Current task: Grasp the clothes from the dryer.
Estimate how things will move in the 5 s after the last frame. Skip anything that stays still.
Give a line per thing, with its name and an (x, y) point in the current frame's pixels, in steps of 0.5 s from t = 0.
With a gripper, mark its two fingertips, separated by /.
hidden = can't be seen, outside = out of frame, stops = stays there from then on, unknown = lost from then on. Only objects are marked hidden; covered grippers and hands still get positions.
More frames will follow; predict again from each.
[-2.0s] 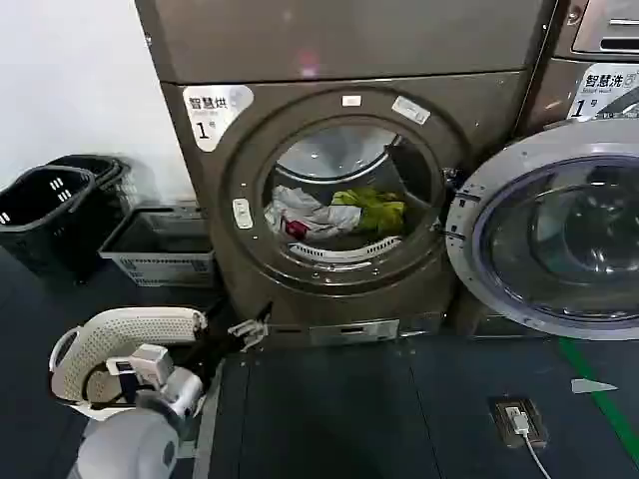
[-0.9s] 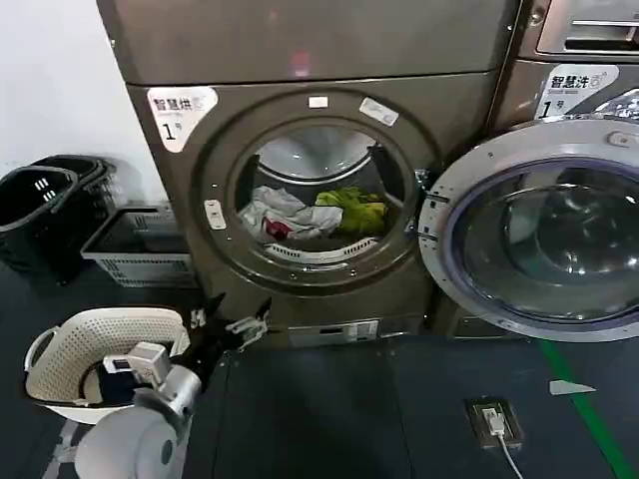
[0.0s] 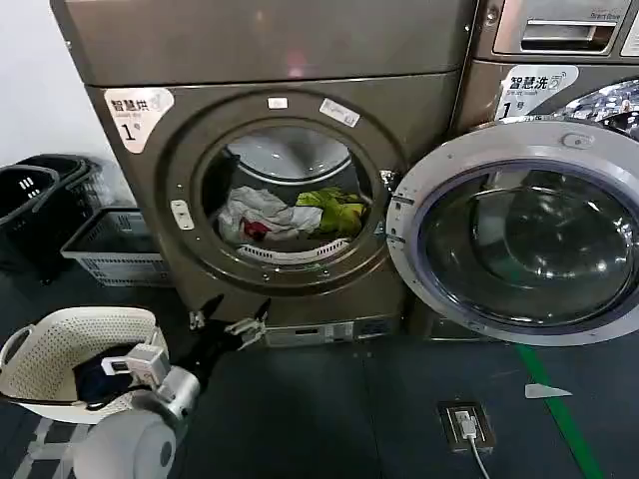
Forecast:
white garment with red patch: (266, 216) (250, 218) (242, 220) (235, 222) (228, 228) (221, 238) (217, 245) stops
robot's left gripper: (228, 296)/(266, 301) (227, 297)/(266, 303) (227, 295)/(265, 301) (227, 294)/(265, 299) (228, 294)/(266, 299) (228, 295)/(266, 301) (228, 294)/(266, 300) (230, 282)/(267, 288) (237, 253)/(270, 256) (239, 217)/(269, 217) (246, 195)/(274, 195)

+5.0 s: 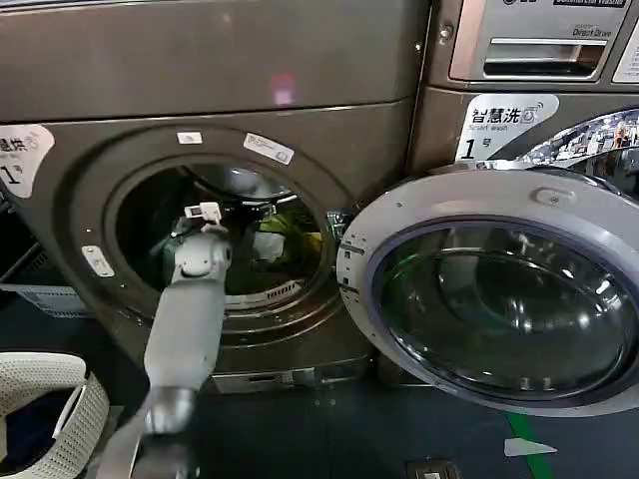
white garment with red patch: (217, 246) (217, 246) (217, 246) (217, 246) (217, 246) (217, 246) (219, 248) (226, 252) (244, 257) (267, 246) (270, 226)
robot's left gripper: (246, 195)/(274, 195) (260, 198)/(285, 203) (281, 214)/(301, 229) (268, 235)/(276, 259) (235, 255)/(236, 280) (233, 265)/(234, 290) (235, 284)/(235, 287) (246, 272)/(246, 272) (268, 247)/(268, 247) (280, 215)/(280, 215) (259, 166)/(259, 166)

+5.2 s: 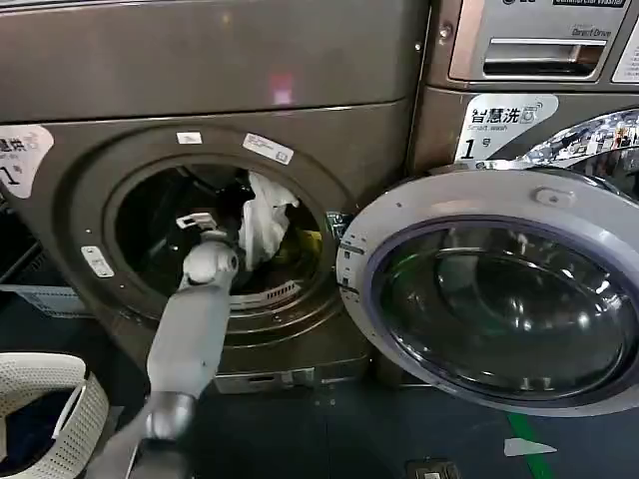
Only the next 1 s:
robot's left gripper: (245, 159)/(245, 159) (232, 172)/(232, 172) (228, 181)/(228, 181)

